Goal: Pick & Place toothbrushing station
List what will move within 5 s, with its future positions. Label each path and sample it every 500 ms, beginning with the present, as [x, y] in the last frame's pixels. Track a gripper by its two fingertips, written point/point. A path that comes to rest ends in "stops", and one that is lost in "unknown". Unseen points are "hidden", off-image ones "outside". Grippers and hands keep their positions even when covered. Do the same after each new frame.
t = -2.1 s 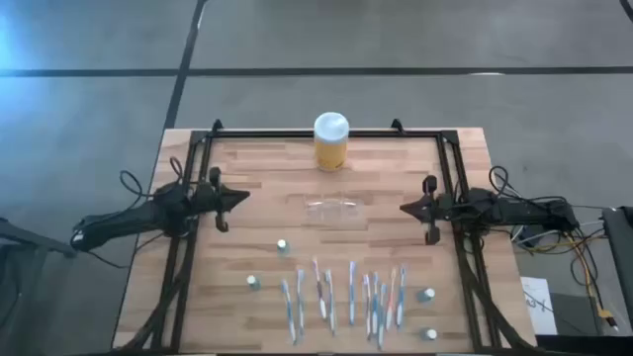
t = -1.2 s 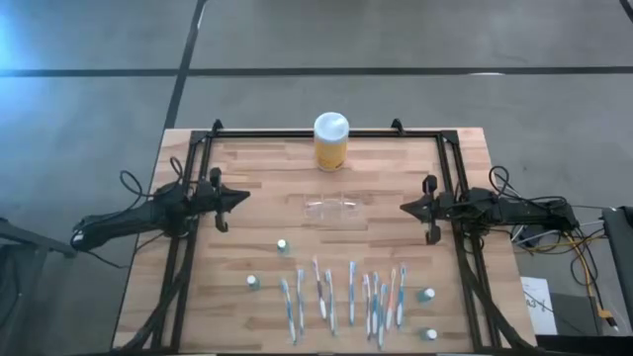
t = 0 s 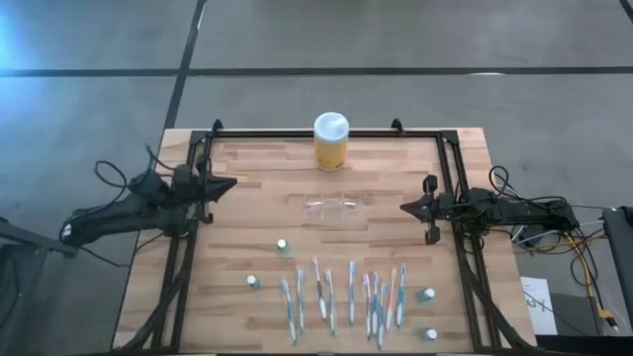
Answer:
robot's left gripper: [243, 181]/[243, 181] [269, 181]/[269, 182] [279, 214]/[280, 217] [275, 234]/[281, 248] [276, 233]/[285, 247] [277, 234]/[285, 248] [278, 235]/[286, 249] [276, 236]/[284, 249] [279, 235]/[287, 249] [281, 238]/[285, 245] [286, 238]/[288, 244]

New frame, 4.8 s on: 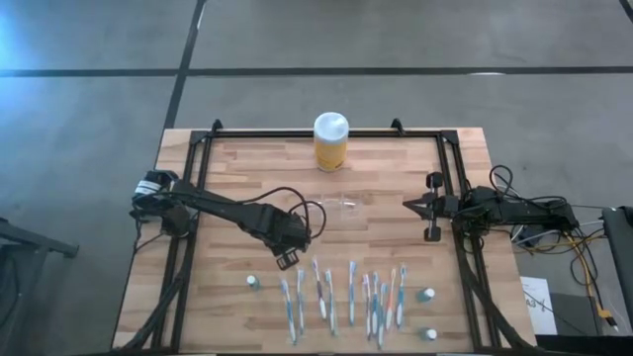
small blue mouthwash bottle: hidden hidden [273, 211] [266, 210] [302, 193] [334, 191] hidden hidden hidden hidden hidden
robot's left gripper: [282, 239]/[285, 245] [288, 226]/[290, 232] [266, 203]/[268, 209] [260, 202]/[263, 207] [300, 184]/[301, 191] [332, 183]/[331, 190] [328, 189]/[327, 195] stops

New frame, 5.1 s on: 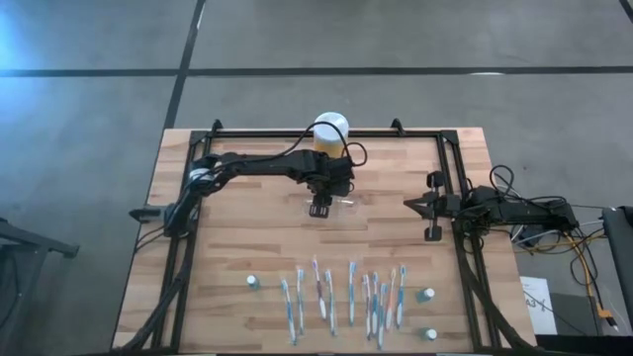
robot's left gripper: [330, 189]/[329, 198] [331, 186]/[329, 195] [316, 175]/[316, 186] [271, 184]/[272, 192] [248, 199]/[249, 199] [260, 225]/[260, 225] [261, 226]/[261, 226] [280, 223]/[280, 223] [271, 224]/[270, 224] [264, 222]/[264, 223] [264, 229]/[264, 229]
robot's right gripper: [404, 203]/[404, 203] [404, 203]/[404, 203] [404, 203]/[404, 203] [404, 203]/[404, 203] [404, 203]/[404, 203] [404, 203]/[404, 203] [404, 203]/[404, 203] [405, 202]/[405, 202] [420, 196]/[420, 196] [406, 212]/[406, 211] [416, 247]/[416, 247]

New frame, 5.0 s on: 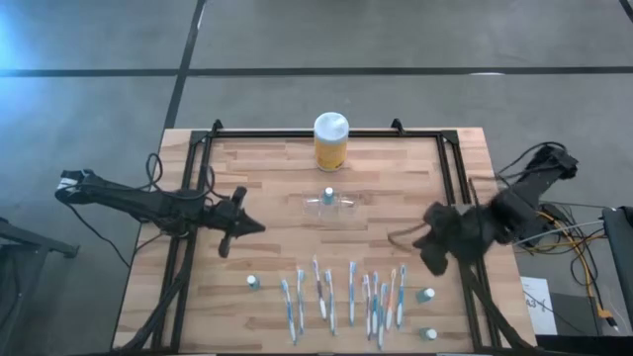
small blue mouthwash bottle: [425, 295] hidden hidden hidden hidden hidden hidden hidden hidden [353, 193] [343, 186]
robot's right gripper: [416, 247]/[416, 247] [431, 274]/[432, 273] [430, 286]/[442, 281] [422, 302]/[435, 296] [426, 301]/[441, 295] [426, 295]/[440, 291] [424, 297]/[434, 293] [423, 297]/[428, 294] [401, 266]/[404, 261] [364, 210]/[365, 204] [348, 190]/[348, 184]

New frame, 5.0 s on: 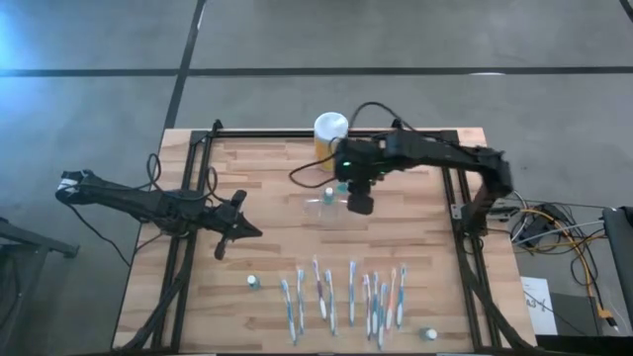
small blue mouthwash bottle: [343, 186] hidden hidden hidden hidden hidden hidden hidden hidden [322, 210] [322, 210]
robot's right gripper: [348, 190]/[348, 184] [332, 195]/[332, 189] [329, 201]/[328, 195] [326, 202]/[325, 196] [324, 205]/[323, 200] [322, 207]/[321, 201] [323, 209]/[322, 202] [323, 209]/[322, 200] [322, 203]/[321, 192] [329, 185]/[328, 173] [372, 195]/[371, 187]

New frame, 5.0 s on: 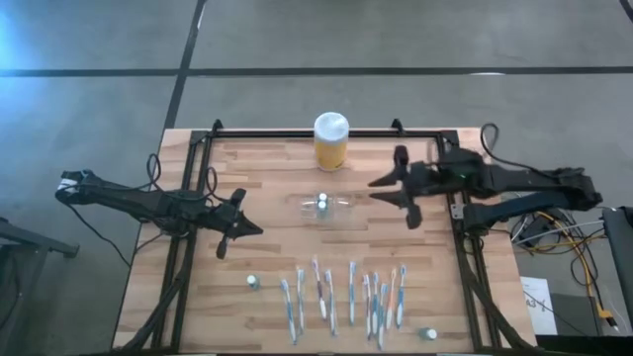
robot's left gripper: [262, 231]/[262, 232] [262, 230]/[262, 231] [258, 237]/[258, 238] [253, 273]/[252, 274] [260, 281]/[255, 286] [262, 278]/[249, 284] [259, 278]/[246, 282] [261, 282]/[248, 285] stops
robot's right gripper: [372, 195]/[371, 187] [385, 202]/[385, 201] [385, 205]/[385, 205] [385, 203]/[385, 203] [383, 204]/[383, 204] [377, 208]/[377, 208] [373, 206]/[373, 206] stops

